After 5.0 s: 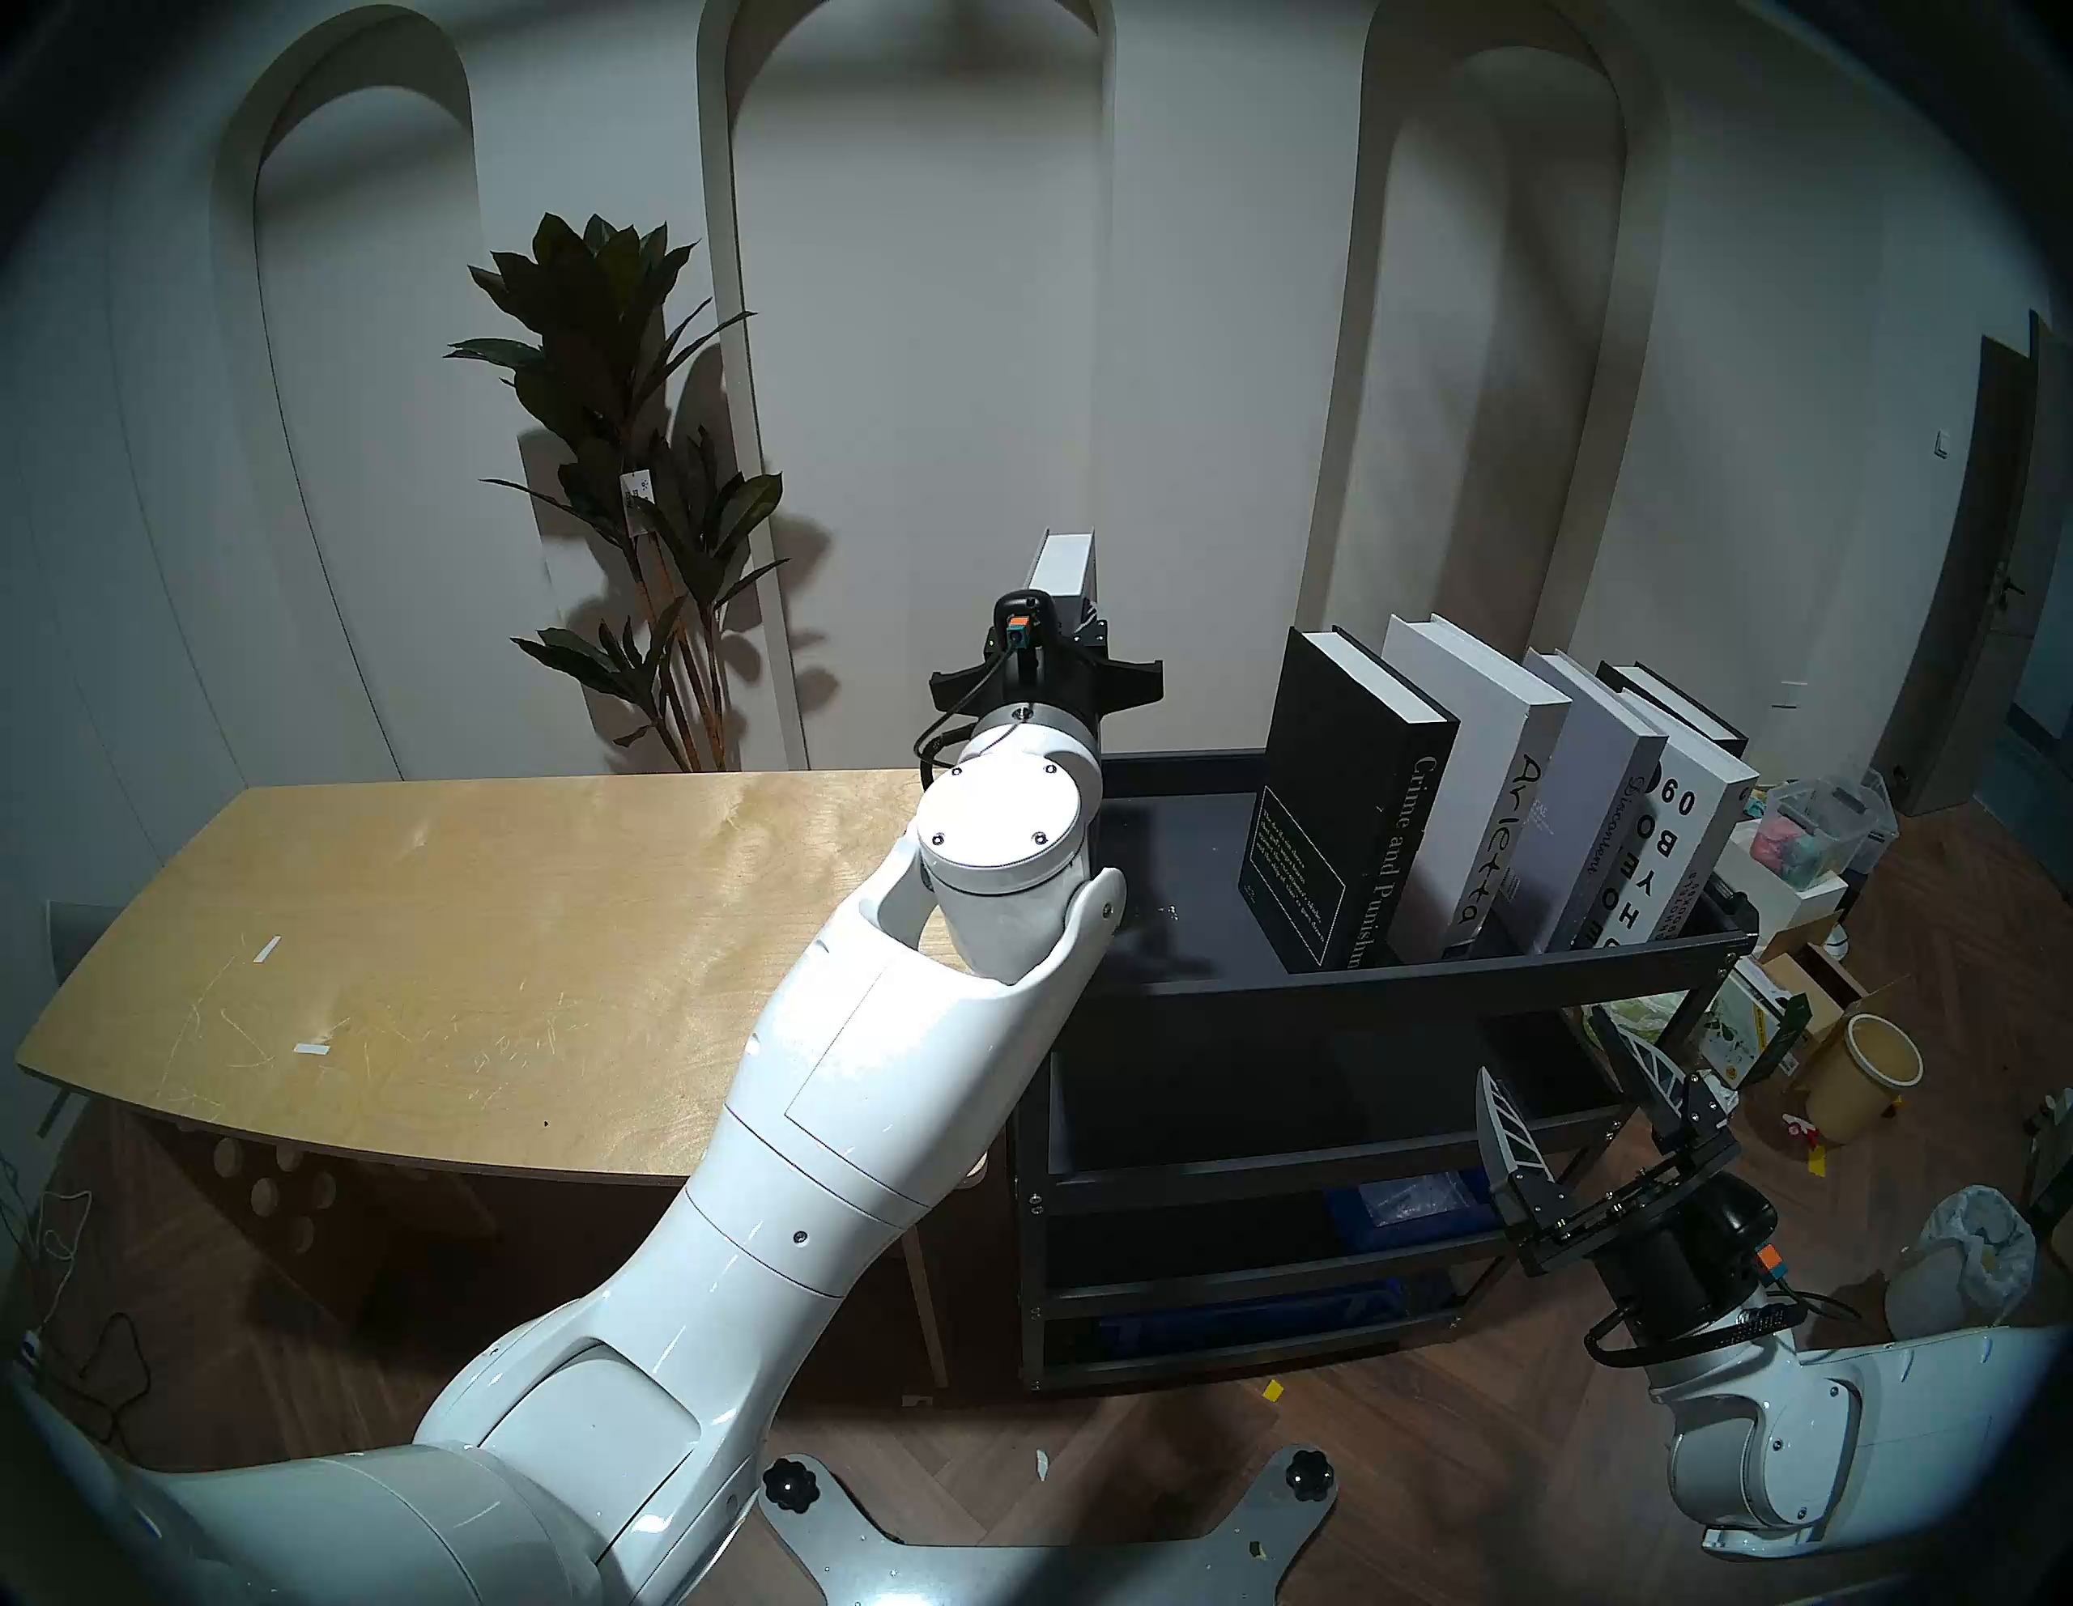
grey book with portrait cover: [1059, 725] [1101, 777] [1121, 787] [1134, 789] [1139, 790] hidden [1140, 790] stops
robot's left gripper: [1029, 605]/[1071, 602] [1080, 673]/[1122, 671] [1097, 685]/[1139, 683] [1095, 687]/[1180, 686] [1091, 636]/[1206, 627] [1151, 405]/[1293, 360] [849, 107]/[1006, 18] [587, 186]/[740, 109] [519, 403]/[661, 371] [484, 622]/[609, 610] [430, 810]/[542, 801]

